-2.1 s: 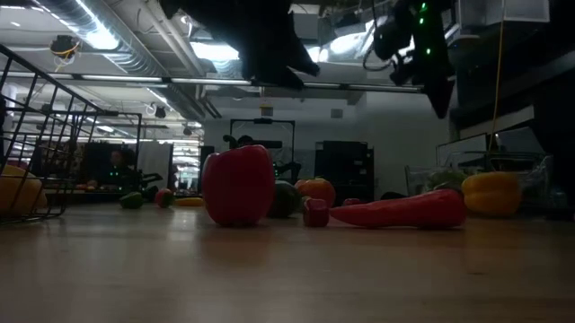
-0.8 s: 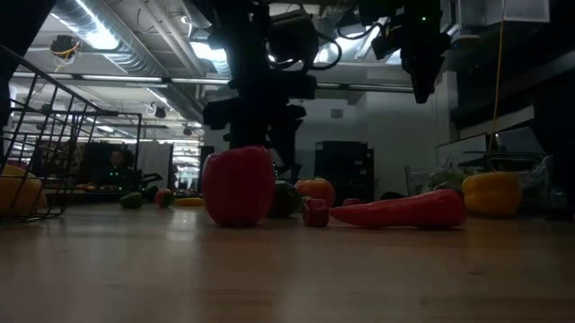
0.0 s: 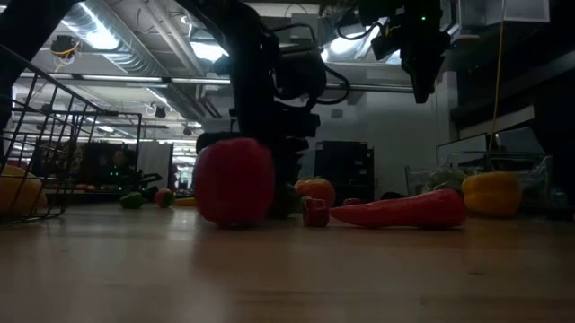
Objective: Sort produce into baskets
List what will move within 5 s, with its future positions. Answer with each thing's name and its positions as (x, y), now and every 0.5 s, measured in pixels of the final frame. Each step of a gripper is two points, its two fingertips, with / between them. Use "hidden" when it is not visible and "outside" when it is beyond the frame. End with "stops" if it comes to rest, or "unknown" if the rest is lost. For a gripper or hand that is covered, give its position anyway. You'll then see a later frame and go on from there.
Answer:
dark green avocado: (279, 200) (276, 170) (245, 116) (174, 61) (91, 49) (32, 88) (8, 175) (4, 196) stops
robot's left gripper: (284, 203)/(259, 211) (283, 191)/(267, 196) (245, 126)/(230, 120) (181, 74)/(167, 60) (92, 65)/(68, 51) (31, 100)/outside (24, 109)/outside (27, 110)/outside (28, 111)/outside (33, 115)/outside (41, 120)/outside
robot's right gripper: (421, 103)/(419, 104) (420, 103)/(418, 104) (415, 104)/(414, 104) (413, 104)/(411, 104) (413, 104)/(411, 104) (413, 104)/(411, 104) (413, 104)/(411, 104) (399, 91)/(397, 97) (409, 108)/(401, 115) (427, 163)/(411, 166) (414, 186)/(402, 188)

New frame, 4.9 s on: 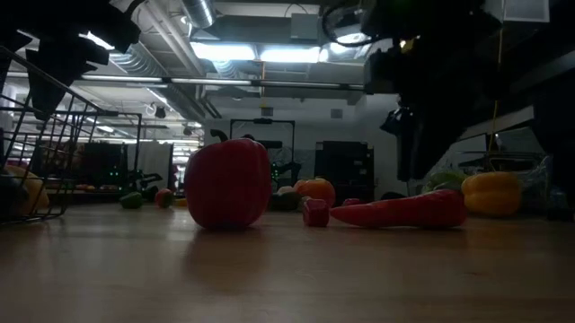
long red chili pepper: (405, 210) (403, 210) (406, 202) (411, 192) (416, 181) (435, 168) (458, 153) (469, 164) (469, 165) hidden hidden
robot's left gripper: (40, 120)/outside (42, 121)/outside (48, 123)/outside (50, 124)/outside (50, 124)/outside (50, 124)/outside (52, 124)/outside (52, 124)/outside (52, 124)/outside (60, 108)/(2, 94) (122, 64)/(86, 47)
robot's right gripper: (412, 177)/(400, 180) (413, 223)/(401, 221) (410, 226)/(400, 222) (410, 226)/(402, 223) (421, 189)/(412, 187) (419, 141)/(413, 139) (442, 144)/(444, 141) (461, 165)/(465, 161) (458, 166)/(464, 161) (456, 168)/(466, 160) (451, 170)/(465, 161)

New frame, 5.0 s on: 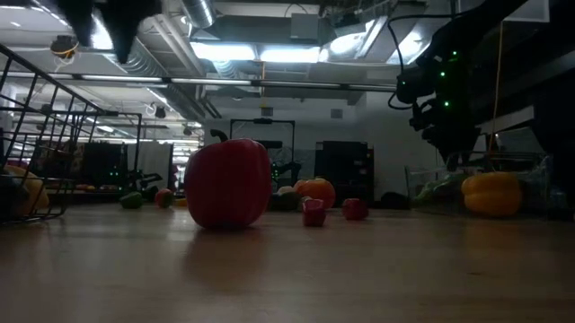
robot's left gripper: (122, 64)/(86, 47) (166, 73)/(163, 63) (187, 112)/(193, 107) (246, 97)/(264, 84) (252, 133)/(277, 120) (247, 147)/(272, 135) (239, 163)/(269, 155) (240, 181)/(271, 175) (241, 193)/(270, 191) (239, 184)/(260, 182) (210, 108)/(223, 96)
robot's right gripper: (451, 170)/(465, 161) (451, 170)/(465, 161) (451, 170)/(465, 162) (450, 170)/(464, 163) (449, 170)/(463, 163) (449, 170)/(463, 163) (449, 170)/(463, 163) (448, 170)/(462, 163) (448, 170)/(462, 163) (446, 170)/(461, 163) (438, 170)/(453, 163)

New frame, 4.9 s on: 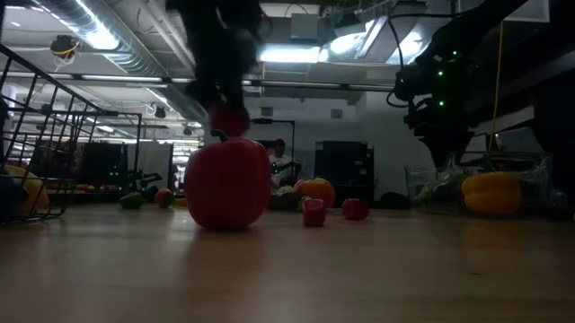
dark red apple: (228, 118) (136, 47) (86, 78) (37, 109) (7, 129) (3, 128) (2, 127) (3, 128) (6, 128) (14, 130) (9, 128)
robot's left gripper: (224, 124)/(239, 115) (134, 60)/(144, 34) (13, 74)/(2, 47) outside outside outside outside outside outside (3, 137)/outside (11, 96)/outside
robot's right gripper: (440, 170)/(455, 163) (420, 166)/(437, 160) (417, 165)/(435, 159) (415, 164)/(433, 159) (401, 160)/(419, 159) (384, 151)/(400, 158) (378, 147)/(393, 155) (378, 147)/(393, 155) (378, 147)/(393, 155) (374, 143)/(388, 154) (343, 121)/(351, 136)

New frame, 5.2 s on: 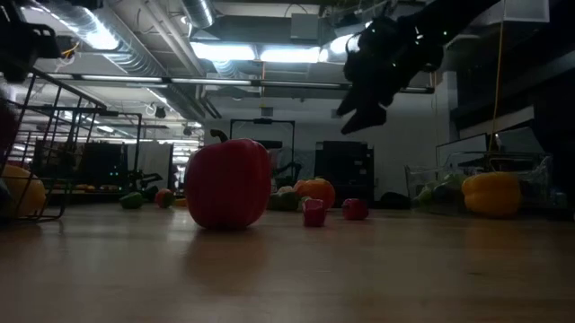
small red pepper: (355, 209) (355, 209) (355, 209) (355, 209) (357, 205) (366, 186) (388, 173) (415, 163) (433, 157) (429, 171) (419, 190)
robot's left gripper: (14, 80)/outside (102, 20)/outside (174, 2)/outside (190, 44)/outside (191, 59)/(188, 0) stops
robot's right gripper: (338, 114)/(342, 132) (339, 92)/(332, 118) (354, 157)/(342, 156) (358, 213)/(343, 200) (357, 221)/(349, 216) (360, 200)/(356, 198) (392, 156)/(389, 152) (427, 159)/(428, 156) (430, 162)/(432, 160) (438, 162)/(441, 160) (441, 164)/(448, 159)

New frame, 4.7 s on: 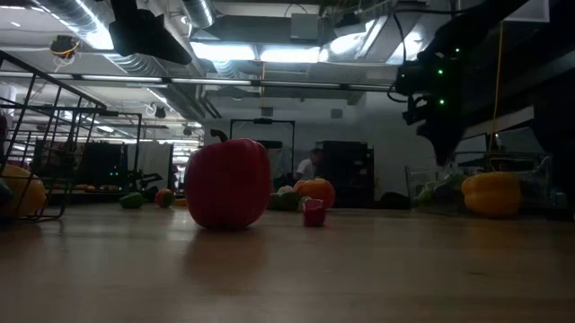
robot's right gripper: (441, 163)/(446, 160) (451, 165)/(458, 160) (457, 130)/(464, 131) (486, 103)/(485, 112) (525, 107)/(528, 110) (539, 143)/(530, 136) outside/(548, 160) outside outside/(570, 199) outside/(573, 205) outside

